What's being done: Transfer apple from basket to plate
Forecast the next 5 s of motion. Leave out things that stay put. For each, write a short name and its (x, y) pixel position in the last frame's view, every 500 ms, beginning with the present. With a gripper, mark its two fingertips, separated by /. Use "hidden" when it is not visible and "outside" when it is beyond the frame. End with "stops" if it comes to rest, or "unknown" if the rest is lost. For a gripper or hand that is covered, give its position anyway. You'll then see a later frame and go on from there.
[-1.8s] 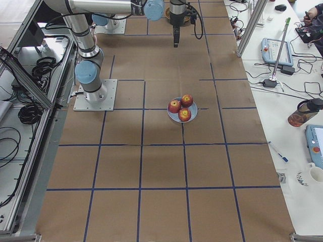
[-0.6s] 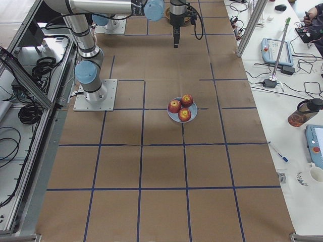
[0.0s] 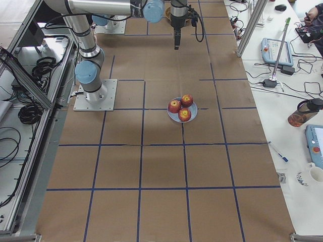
robot's left gripper: outside outside outside/(171, 5) (176, 5)/(173, 11) (179, 9)/(176, 15) (178, 13)/(176, 19) (178, 15)/(176, 20) (181, 10)/(180, 13) (185, 15)/(184, 19) (182, 35)/(182, 39) (181, 45)/(181, 50)

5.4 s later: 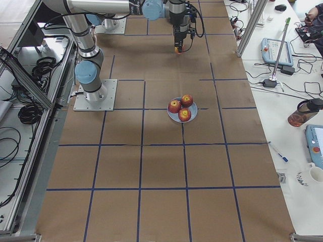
robot's left gripper: (180, 48)/(180, 52) (180, 49)/(179, 54) (180, 49)/(179, 54) (183, 34)/(183, 42) (182, 5)/(181, 12) outside stops
robot's right gripper: (176, 37)/(176, 47) (176, 37)/(176, 47) (176, 37)/(176, 47) (175, 37)/(176, 47) (175, 37)/(176, 47) (175, 37)/(176, 47) (178, 34)/(179, 44) (179, 29)/(180, 38) (180, 34)/(180, 41) (179, 40)/(179, 48) (179, 47)/(179, 54)

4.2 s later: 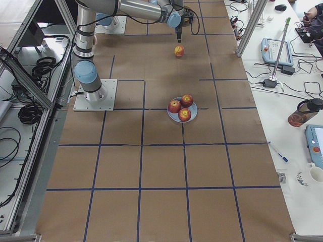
red-yellow apple: (179, 51) (180, 50) (181, 50) (182, 49) (186, 58) (190, 67) (190, 80) (186, 95) (185, 99) (184, 102) (184, 102)
robot's right gripper: (180, 36)/(180, 44) (179, 43)/(179, 51) (180, 48)/(179, 55) (182, 48)/(182, 52) (189, 44)/(189, 48) (193, 60)/(194, 65) (188, 81)/(190, 87) (184, 93)/(185, 99) (183, 98)/(184, 105) (183, 99)/(184, 107) (188, 88)/(189, 100)

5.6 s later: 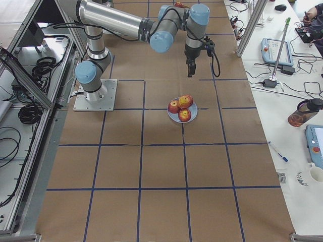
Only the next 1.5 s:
robot's right gripper: (185, 54)/(186, 66) (177, 35)/(178, 45) (174, 35)/(174, 45) (175, 38)/(175, 47)

